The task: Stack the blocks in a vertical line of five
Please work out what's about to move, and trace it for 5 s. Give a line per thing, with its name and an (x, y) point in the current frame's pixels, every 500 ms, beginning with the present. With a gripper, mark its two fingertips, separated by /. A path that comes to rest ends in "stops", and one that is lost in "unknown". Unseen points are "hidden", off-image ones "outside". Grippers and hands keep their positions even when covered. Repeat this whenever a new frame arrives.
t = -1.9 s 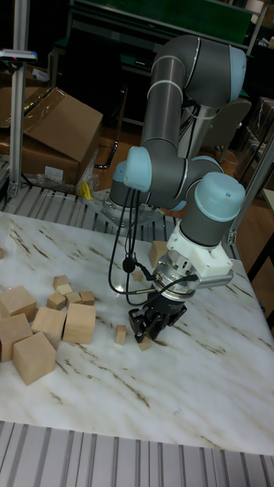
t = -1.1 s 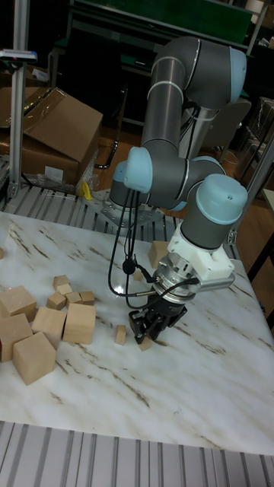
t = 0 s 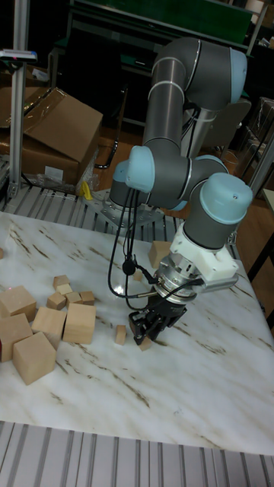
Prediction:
small wooden cube: (145, 344) (145, 344) (145, 344) (145, 344) (145, 344) (145, 344) (145, 344) (145, 344) (145, 344) (146, 345) (149, 349)
black two-finger gripper: (139, 344)/(152, 340) (162, 367)/(169, 362) (185, 390)/(186, 383) (187, 393)/(184, 384) (176, 383)/(171, 371) (170, 372)/(163, 355) (162, 357)/(153, 338) (152, 348)/(142, 330) (148, 350)/(138, 333) (147, 353)/(139, 338) (150, 357)/(143, 344)

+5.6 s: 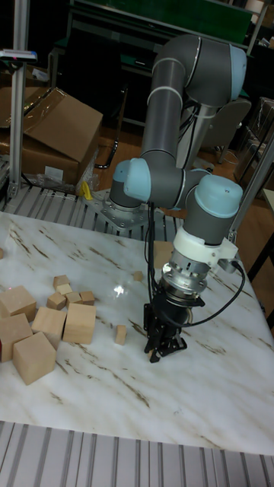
small wooden cube: (153, 354) (154, 354) (156, 354) (157, 355) (149, 355) (136, 354) (128, 350) (124, 344) (121, 338) (119, 332) (119, 327)
black two-finger gripper: (154, 361)/(149, 351) (154, 361)/(150, 351) (155, 360)/(152, 351) (155, 360)/(153, 351) (145, 359)/(146, 350) (129, 357)/(135, 349) (120, 352)/(129, 346) (117, 344)/(128, 342) (114, 336)/(126, 337) (112, 330)/(126, 333) (112, 324)/(125, 328)

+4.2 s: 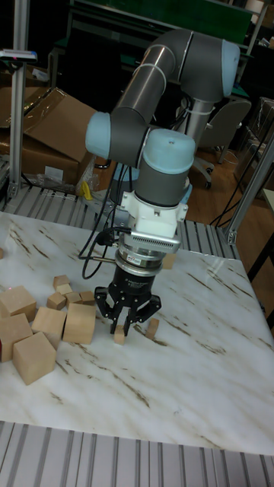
small wooden cube: (119, 335) (119, 330) (119, 327) (121, 326) (122, 325) (124, 326) (124, 326) (124, 324) (124, 322) stops
black two-finger gripper: (112, 333)/(126, 335) (112, 328)/(125, 331) (113, 324)/(125, 328) (115, 324)/(128, 327) (116, 323)/(129, 327) (118, 324)/(131, 327) (118, 324)/(131, 327) (118, 321)/(131, 325) (118, 320)/(131, 323) stops

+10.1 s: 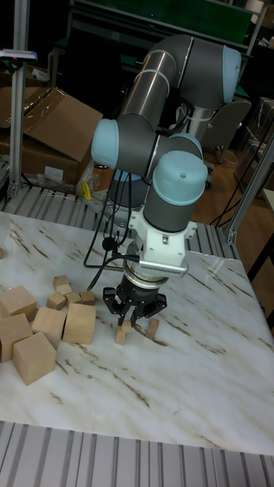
black two-finger gripper: (120, 324)/(133, 326) (119, 323)/(132, 325) (118, 322)/(131, 324) (117, 322)/(130, 324) (117, 322)/(130, 323) (117, 321)/(130, 323) (116, 321)/(131, 322) (115, 320)/(132, 322) (115, 320)/(133, 321) (112, 317)/(131, 318) (110, 314)/(131, 314)

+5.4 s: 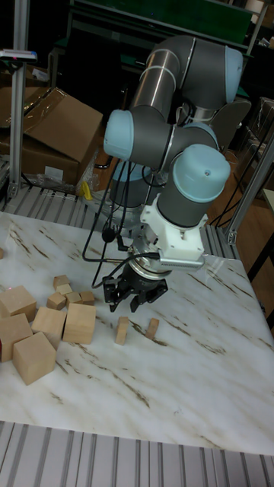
black two-finger gripper: (112, 311)/(133, 312) (124, 314)/(142, 315) (138, 317)/(153, 319) (152, 321)/(164, 323) (150, 326)/(163, 329) (148, 332)/(163, 336) (146, 337)/(163, 342) (143, 333)/(160, 338) (140, 330)/(158, 335) stops

